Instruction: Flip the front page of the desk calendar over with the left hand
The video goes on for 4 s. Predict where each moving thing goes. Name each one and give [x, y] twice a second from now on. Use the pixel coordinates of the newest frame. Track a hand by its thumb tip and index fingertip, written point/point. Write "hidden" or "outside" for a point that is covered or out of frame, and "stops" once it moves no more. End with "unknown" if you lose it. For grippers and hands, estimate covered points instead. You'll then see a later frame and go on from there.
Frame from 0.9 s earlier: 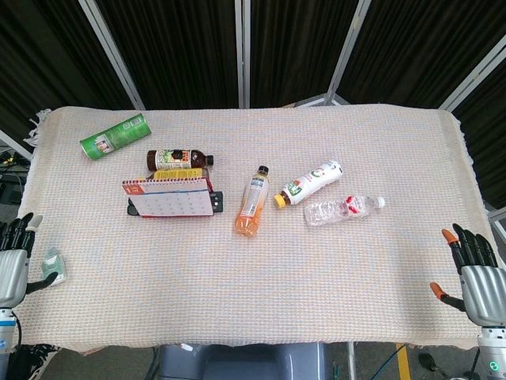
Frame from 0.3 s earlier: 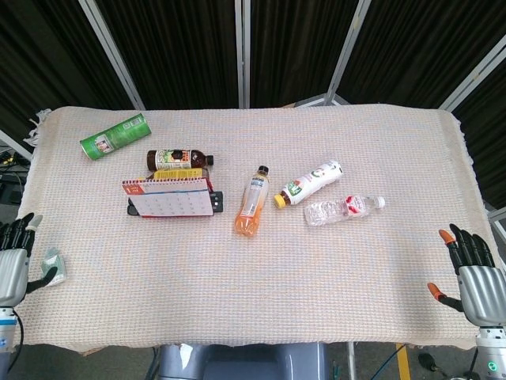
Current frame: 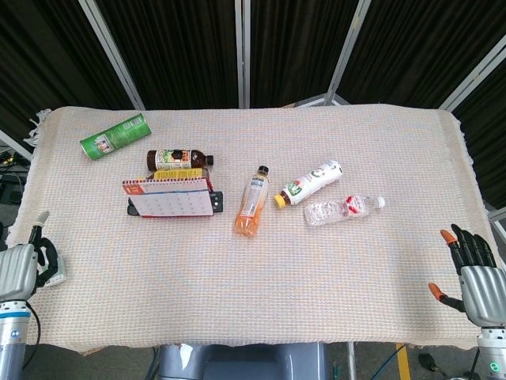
desk calendar: [169, 197] [169, 197] [169, 197] [169, 197] [171, 196] [172, 199] [173, 178] [173, 182] [173, 184]
left robot hand: [43, 240]/[47, 212] [93, 241]/[97, 215] [120, 233]/[125, 210] [132, 233]/[137, 210] [140, 231]/[145, 208] [153, 226]/[157, 203] [141, 196]/[152, 177] [144, 208]/[150, 167] [145, 215]/[149, 161]
right robot hand: [431, 284]/[442, 231] [430, 284]/[442, 230] [432, 284]/[445, 229] [432, 283]/[445, 229] [431, 284]/[444, 230] [432, 284]/[445, 230] [432, 283]/[447, 229] [435, 281]/[449, 227] [436, 279]/[451, 226]

